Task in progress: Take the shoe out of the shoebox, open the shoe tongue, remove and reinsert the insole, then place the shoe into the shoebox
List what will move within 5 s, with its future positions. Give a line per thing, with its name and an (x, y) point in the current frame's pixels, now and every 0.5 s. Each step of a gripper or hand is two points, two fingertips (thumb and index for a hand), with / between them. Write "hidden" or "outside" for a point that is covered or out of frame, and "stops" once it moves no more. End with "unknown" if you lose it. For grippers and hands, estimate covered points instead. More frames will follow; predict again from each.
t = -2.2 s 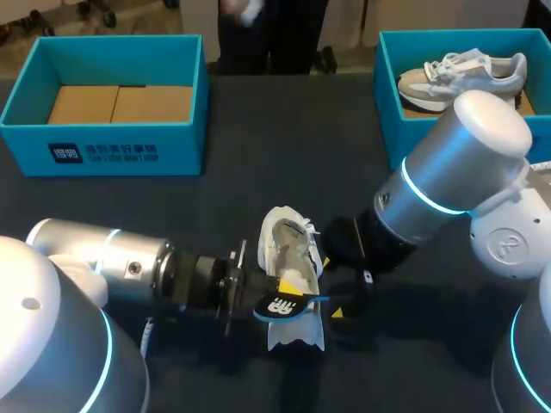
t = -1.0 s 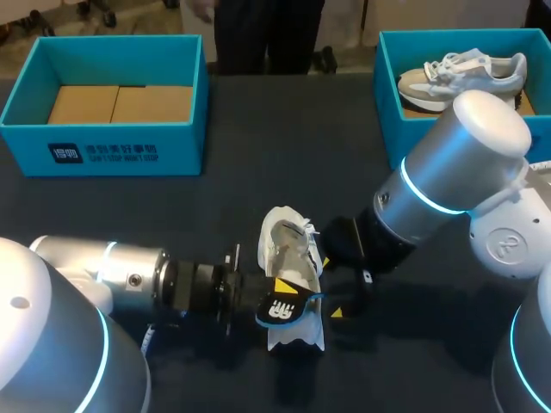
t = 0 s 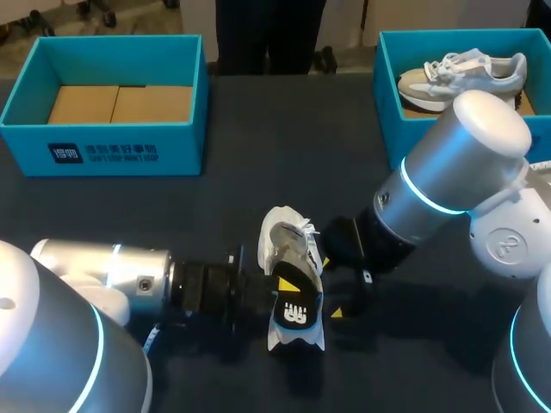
black insole with blue edge: (295, 297) (297, 294) (298, 294) (299, 296) (297, 288) (300, 290) (299, 287) (296, 284) stops
hand on the left: outside outside outside outside (234, 33)/(231, 52) outside outside outside outside outside (179, 33)/(172, 41)
robot's left gripper: (298, 293)/(297, 296) (299, 291)/(298, 294) (300, 288)/(299, 297) (307, 290)/(306, 298) (303, 289)/(302, 293) (309, 286)/(308, 291) (311, 288)/(309, 299) (304, 296)/(304, 299) (306, 284)/(304, 293) (304, 291)/(302, 300) (296, 294)/(296, 297)

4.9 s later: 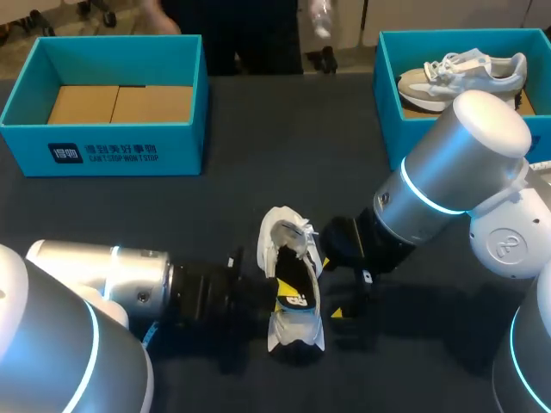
hand on the left: (179, 33)/(172, 41) outside outside outside (174, 29)/(166, 40) (167, 33)/(158, 41) outside outside outside outside outside
robot's left gripper: (297, 298)/(296, 301) (301, 288)/(300, 297) (300, 290)/(297, 304) (295, 292)/(295, 294) (300, 280)/(297, 300) (297, 295)/(296, 297) (303, 288)/(299, 300) (300, 285)/(291, 306) (287, 282)/(277, 300) (262, 283)/(248, 298) (236, 263)/(227, 269)
robot's right gripper: (337, 316)/(328, 273) (337, 316)/(328, 273) (337, 316)/(328, 273) (337, 316)/(328, 273) (337, 316)/(328, 273) (337, 316)/(328, 273) (337, 316)/(328, 273) (337, 316)/(328, 273) (349, 308)/(341, 265) (397, 290)/(383, 247) (415, 281)/(399, 239)

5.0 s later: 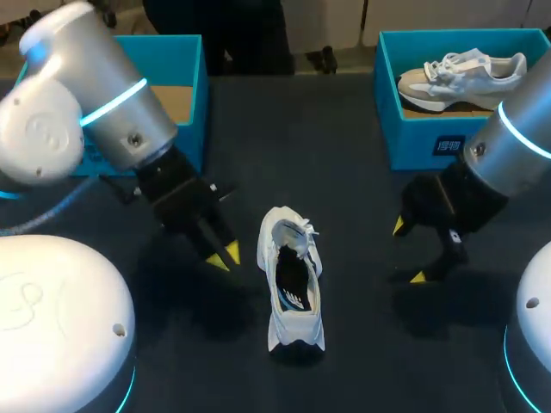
hand on the left: outside outside outside outside outside outside outside (231, 4)/(226, 14) outside (232, 21)/(236, 37) outside
robot's left gripper: (236, 263)/(227, 269) (224, 259)/(224, 259) (241, 266)/(240, 266) (264, 272)/(263, 272) (275, 283)/(275, 282) (281, 287)/(280, 287) (285, 297)/(284, 297) (288, 293)/(288, 293) (278, 297)/(277, 296) (284, 306)/(284, 306) (275, 288)/(275, 287)

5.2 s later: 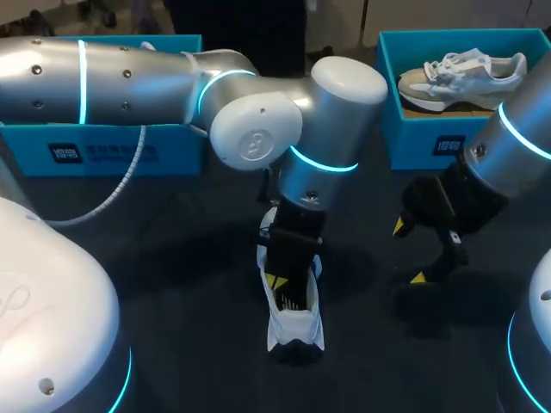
hand on the left: outside (248, 46)/(245, 59) (245, 48)/(240, 60) (246, 55)/(240, 66) (250, 55)/(246, 66) (250, 56)/(247, 67) (251, 57)/(247, 67) (250, 57)/(247, 67) (249, 57)/(246, 67) (249, 58)/(245, 69) (244, 49)/(239, 61)
robot's left gripper: (273, 285)/(272, 285) (277, 295)/(276, 295) (270, 293)/(270, 293) (276, 299)/(276, 299) (281, 299)/(280, 299) (283, 321)/(282, 321) (285, 306)/(284, 306) (287, 295)/(286, 295) (299, 289)/(276, 290) (315, 281)/(267, 285) (315, 256)/(266, 260)

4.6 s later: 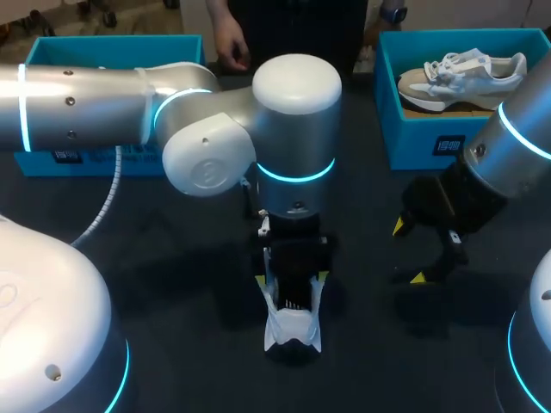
hand on the left: (249, 59)/(245, 70) (242, 47)/(237, 59) outside outside outside (210, 31)/(205, 43) outside outside outside outside outside
robot's left gripper: (314, 277)/(266, 281) (315, 249)/(267, 253) (311, 207)/(263, 211) (301, 200)/(285, 200) (300, 240)/(288, 240) (297, 254)/(287, 254) (288, 257)/(278, 257) (292, 267)/(281, 267) (293, 274)/(278, 275) (292, 266)/(251, 278) (297, 270)/(249, 293)

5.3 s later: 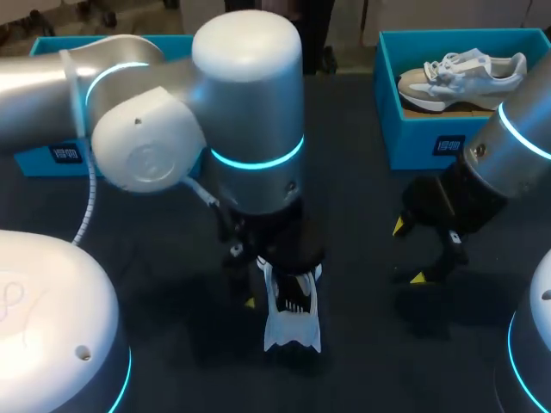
white sneaker: (289, 279) (289, 279) (289, 279) (289, 279) (289, 279) (290, 267) (290, 252) (271, 206) (248, 153) (235, 122) (198, 85)
robot's left gripper: (290, 267)/(251, 303) (287, 271)/(272, 319) (290, 292)/(292, 341) (293, 306)/(296, 354) (299, 318)/(302, 363) (298, 339)/(299, 351) (297, 326)/(298, 334) (275, 274)/(276, 281) (243, 214)/(244, 221) (223, 171)/(224, 177) (187, 136)/(187, 143)

